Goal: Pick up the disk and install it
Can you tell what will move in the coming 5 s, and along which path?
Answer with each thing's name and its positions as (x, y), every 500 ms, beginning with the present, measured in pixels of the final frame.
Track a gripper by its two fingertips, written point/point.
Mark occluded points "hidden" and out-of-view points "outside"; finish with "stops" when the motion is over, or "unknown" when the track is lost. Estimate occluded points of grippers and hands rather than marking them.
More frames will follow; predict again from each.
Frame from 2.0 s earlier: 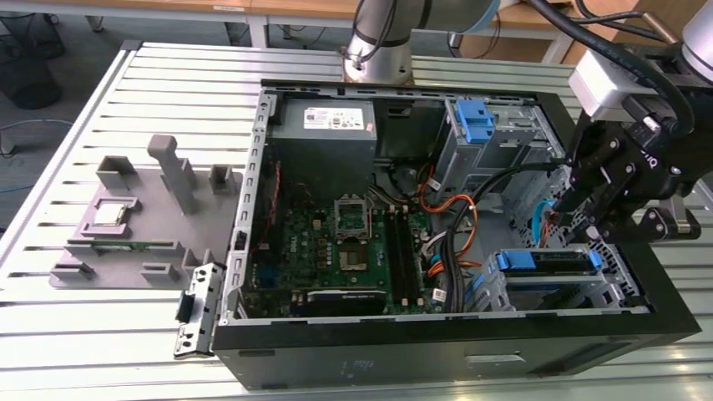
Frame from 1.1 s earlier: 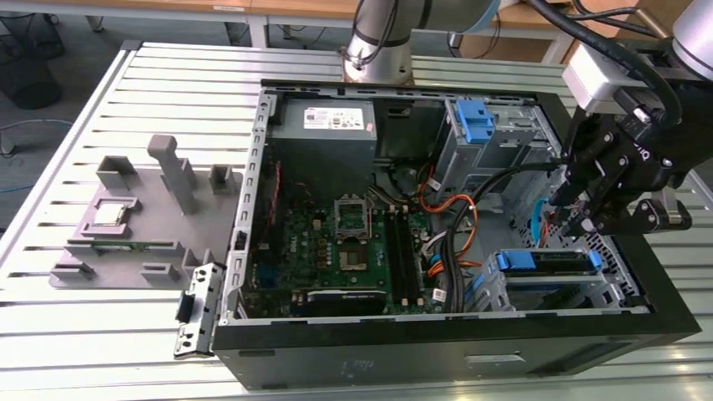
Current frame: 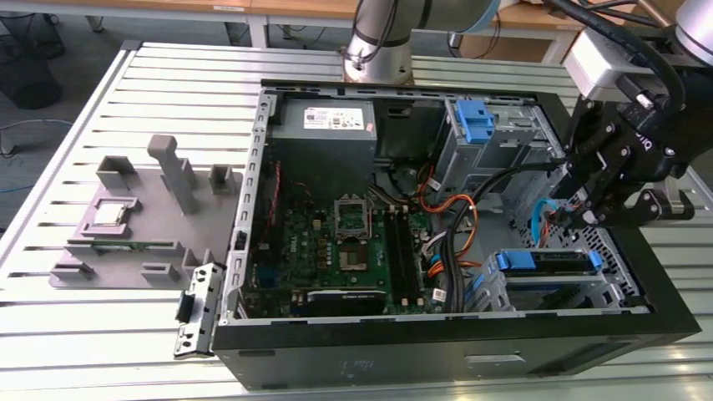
gripper: (558, 196)/(570, 223) (558, 194)/(570, 222) (555, 193)/(567, 220) (559, 195)/(570, 222) (559, 199)/(570, 226) (558, 202)/(570, 228) (557, 205)/(569, 232) (556, 207)/(568, 234) (557, 207)/(568, 234) (558, 211)/(566, 231) (559, 214)/(564, 228)

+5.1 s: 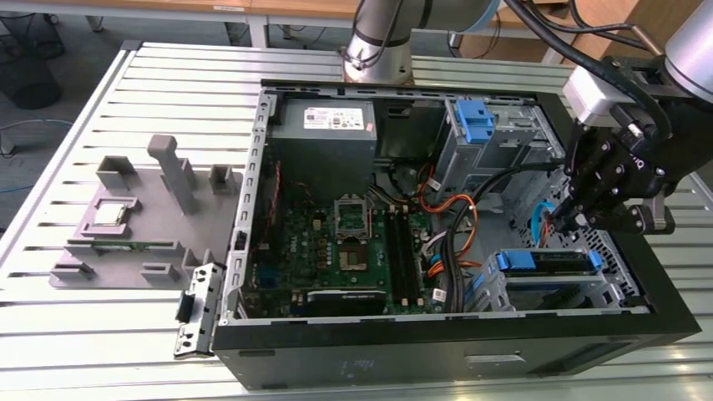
gripper: (559, 214)/(564, 228) (560, 217)/(563, 225) (560, 217)/(563, 226) (561, 220)/(565, 229) (561, 225)/(565, 234) (560, 232)/(564, 241) (557, 237)/(560, 246) (557, 240)/(560, 249) stops

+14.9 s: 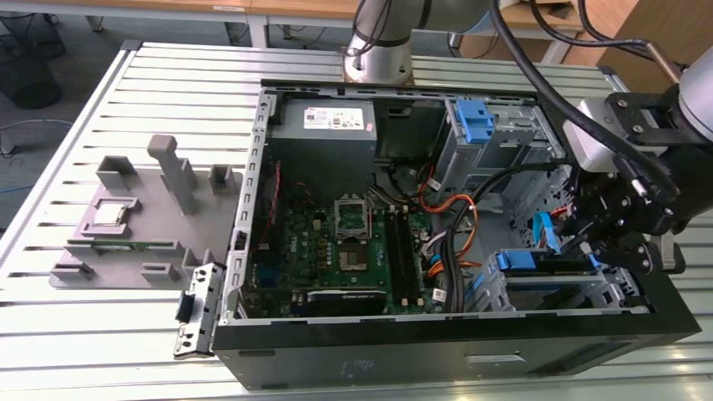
gripper: (563, 233)/(569, 249) (565, 233)/(570, 249) (566, 231)/(572, 248) (566, 231)/(572, 248) (566, 231)/(572, 248) (568, 229)/(574, 245) (571, 226)/(578, 242) stops

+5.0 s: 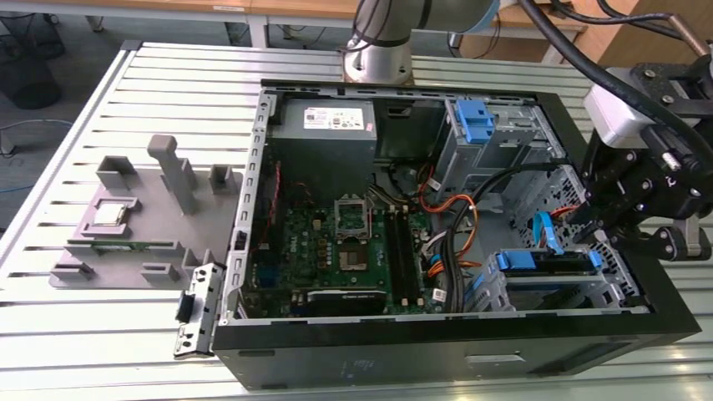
gripper: (575, 221)/(581, 238) (576, 221)/(582, 238) (579, 220)/(586, 237) (585, 217)/(592, 234) (581, 208)/(587, 224) (574, 196)/(580, 211) (571, 188)/(576, 202) (572, 182)/(578, 196) (577, 178)/(582, 192) (582, 179)/(588, 192) (588, 179)/(594, 193)

